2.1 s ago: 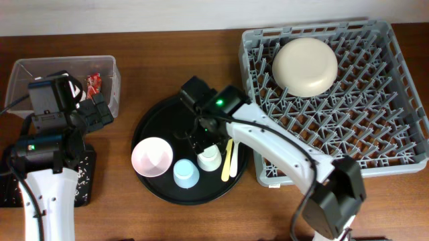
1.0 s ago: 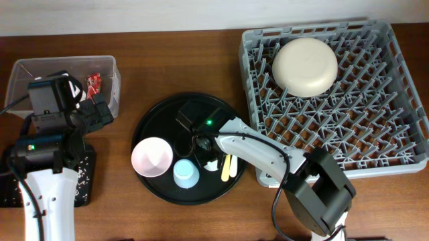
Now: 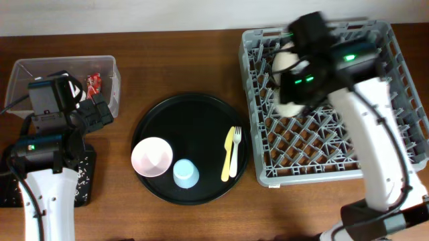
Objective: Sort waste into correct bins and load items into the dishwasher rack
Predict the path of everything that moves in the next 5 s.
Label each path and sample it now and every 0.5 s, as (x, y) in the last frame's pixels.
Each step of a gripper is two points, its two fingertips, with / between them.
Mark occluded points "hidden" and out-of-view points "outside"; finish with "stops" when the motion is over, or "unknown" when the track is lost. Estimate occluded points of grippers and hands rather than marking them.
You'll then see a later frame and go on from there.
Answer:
white cup: (290, 104) (371, 104) (366, 112) (363, 117) stops
light blue cup: (186, 173) (186, 173) (186, 173) (186, 173) hidden hidden hidden hidden hidden (264, 119) (333, 109)
robot's right gripper: (286, 94)/(307, 95) (369, 94)/(387, 103) (362, 104)/(380, 111) (356, 107)/(377, 116) (349, 91)/(380, 104) (207, 141)/(235, 119) (174, 183)/(192, 156) (175, 181)/(190, 159) (179, 175)/(190, 160) (257, 100)/(275, 95) (333, 96)/(352, 100)

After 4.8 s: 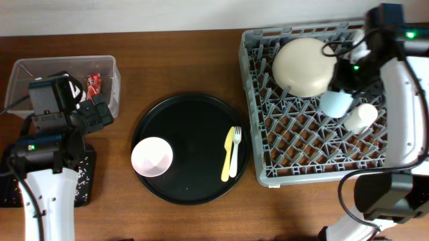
light blue cup: (336, 102) (330, 118) (328, 118) (327, 119) hidden hidden hidden (327, 119) stops
robot's right gripper: (330, 88)/(350, 92) (325, 106)/(342, 109) (323, 105)/(340, 108) (321, 108)/(351, 113) (245, 131)/(272, 123) (207, 160)/(233, 153) (200, 155)/(229, 147) (167, 151)/(191, 142) (165, 153)/(180, 147) (165, 156)/(173, 152) (168, 154)/(172, 152)

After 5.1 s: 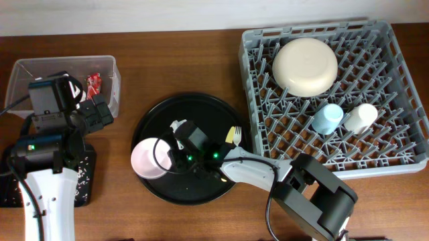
pink bowl: (151, 158) (228, 135) (304, 112) (351, 93) (356, 83) (360, 72) (351, 77) stops
robot's right gripper: (168, 154)/(172, 152) (169, 148)/(169, 148) (277, 99)/(277, 99) (409, 92)/(410, 92) (400, 63)/(400, 63) (365, 62)/(366, 61) (331, 52)/(361, 44) (234, 114)/(254, 107) (205, 158)/(221, 155) (219, 152)/(231, 152) (219, 153)/(231, 154)

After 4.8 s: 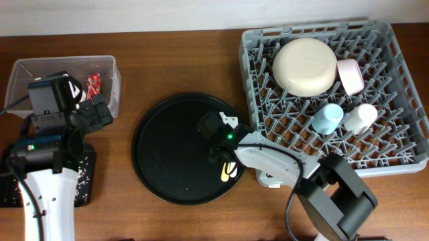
yellow plastic knife: (228, 154) (225, 155) (222, 155) (220, 154) (218, 154) (217, 153) (216, 153) (215, 152) (213, 152) (209, 154) (206, 157)
white plastic fork: (235, 152) (233, 153) (230, 149) (228, 145) stops
round black tray: (190, 149) (188, 148) (186, 148) (182, 147) stops
robot's right gripper: (217, 151)/(230, 151) (218, 156)/(229, 156) (217, 155)/(225, 154) (218, 151)/(218, 151) (209, 167)/(224, 166) (210, 175)/(225, 172) (217, 175)/(222, 174) (214, 167)/(220, 166) (209, 170)/(214, 169) (213, 169)/(213, 169) (221, 135)/(231, 135)

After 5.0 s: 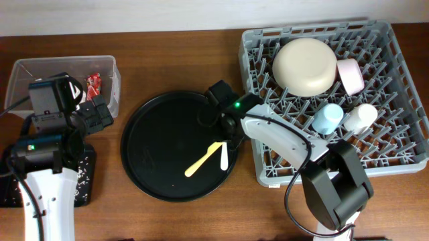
yellow plastic knife: (206, 157) (206, 157) (205, 157) (211, 163) (238, 141) (270, 113) (283, 112) (283, 133) stops
robot's right gripper: (220, 135)/(231, 135) (220, 137)/(231, 138) (221, 138)/(227, 139) (225, 139)/(226, 139) (218, 113)/(218, 113) (271, 73)/(272, 73) (274, 78)/(274, 78) (271, 85)/(287, 79) (209, 123)/(226, 120) (214, 133)/(230, 132) (220, 134)/(228, 134)

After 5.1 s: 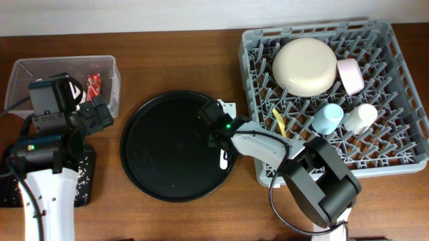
white plastic fork: (224, 145) (223, 135) (268, 123) (279, 123) (274, 124) hidden hidden (272, 125) stops
robot's right gripper: (220, 133)/(227, 133) (222, 130)/(223, 130) (261, 110)/(262, 110) (285, 120)/(285, 120) (281, 109)/(304, 109) (248, 142)/(248, 142) (246, 150)/(246, 150) (238, 120)/(259, 112) (242, 118)/(276, 106) (323, 117)/(379, 84) (318, 153)/(365, 141)

